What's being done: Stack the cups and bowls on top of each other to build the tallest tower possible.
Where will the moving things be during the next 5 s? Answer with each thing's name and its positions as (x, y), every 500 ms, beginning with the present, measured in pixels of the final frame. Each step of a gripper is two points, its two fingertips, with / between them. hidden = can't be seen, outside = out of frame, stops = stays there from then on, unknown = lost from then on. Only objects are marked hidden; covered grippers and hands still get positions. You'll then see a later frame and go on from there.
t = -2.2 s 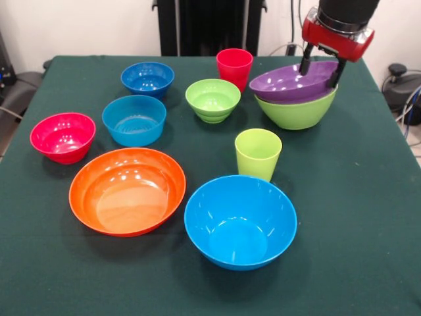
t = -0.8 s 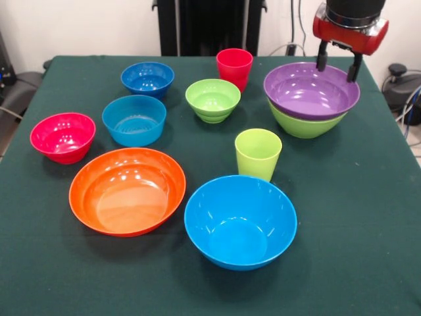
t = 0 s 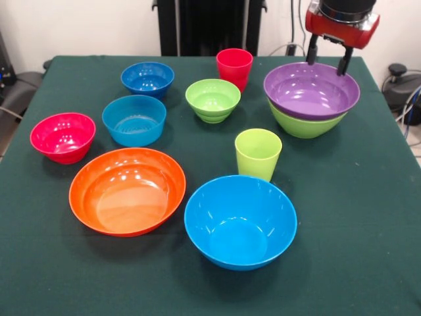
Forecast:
gripper: (339, 74)/(316, 65) (323, 63)/(301, 55) (287, 54)/(267, 46) (257, 47)/(238, 39) (237, 43)/(219, 35) (227, 47)/(208, 40) (224, 55)/(205, 48) (227, 62)/(208, 56) (230, 61)/(212, 56) (227, 60)/(217, 57) (225, 61)/(225, 61)

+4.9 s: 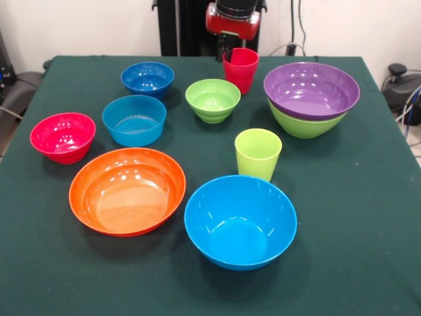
pink cup: (240, 70) (242, 68) (245, 67) (245, 69) (247, 69) (252, 60) (256, 45) (262, 25) (289, 28) (314, 46) (326, 63)
gripper: (225, 62)/(225, 62) (229, 55)/(229, 55) (232, 55)/(232, 55) (231, 58)/(231, 58) (232, 59)/(232, 59) (241, 57)/(241, 57) (240, 32)/(240, 32) (244, 5)/(244, 5) (273, 13)/(273, 13) (297, 31)/(297, 31) (311, 53)/(311, 53)

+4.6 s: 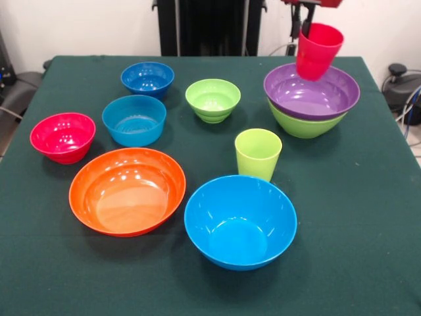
pink cup: (318, 51) (327, 67) (327, 75) (318, 78) (316, 81) (325, 85) (323, 86) (320, 85) (315, 84) (310, 85) (309, 86)
gripper: (301, 37)/(301, 37) (312, 56)/(312, 56) (311, 64)/(311, 64) (301, 64)/(301, 64) (300, 68)/(300, 68) (308, 72)/(308, 72) (307, 76)/(307, 76) (304, 72)/(304, 72) (299, 71)/(299, 71) (294, 74)/(294, 74) (305, 79)/(283, 75)

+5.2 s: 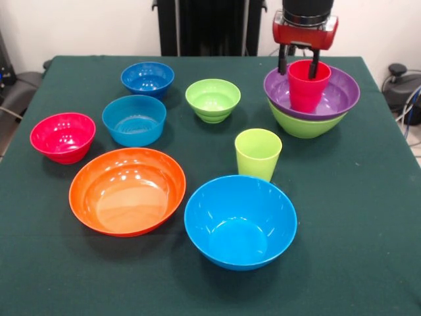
pink cup: (309, 86) (318, 86) (311, 87) stops
gripper: (310, 78)/(288, 74) (325, 74)/(302, 71) (335, 59)/(311, 55) (336, 48)/(312, 43) (321, 55)/(295, 50) (298, 66)/(272, 59) (283, 88)/(258, 80) (265, 100)/(242, 92) (245, 102)/(223, 93) (239, 107)/(217, 99) (233, 107)/(213, 98)

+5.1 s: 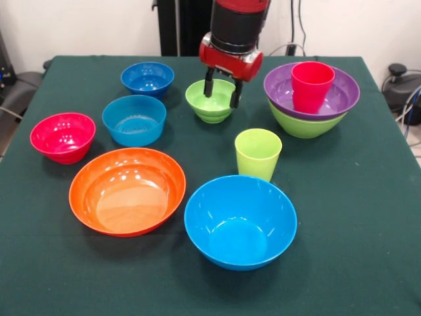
small green bowl: (212, 100) (209, 93) (203, 96) (202, 97) (201, 97) (201, 97) (201, 97) (201, 97) (199, 95) (194, 90) (203, 86)
gripper: (231, 106)/(212, 97) (220, 111)/(202, 102) (208, 119)/(192, 110) (210, 116)/(194, 107) (216, 96)/(199, 88) (216, 83)/(198, 74) (221, 87)/(203, 78) (220, 88)/(202, 79) (207, 87)/(190, 77) (202, 79)/(187, 69) (218, 69)/(203, 60)

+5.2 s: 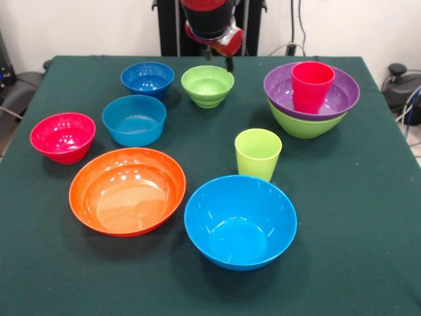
gripper: (227, 69)/(212, 61) (239, 74)/(221, 67) (237, 70)/(216, 63) (225, 81)/(205, 74) (227, 97)/(207, 90) (222, 98)/(203, 91) (220, 101)/(201, 93) (221, 103)/(203, 95) (222, 105)/(204, 97) (223, 105)/(205, 97) (226, 102)/(207, 94)

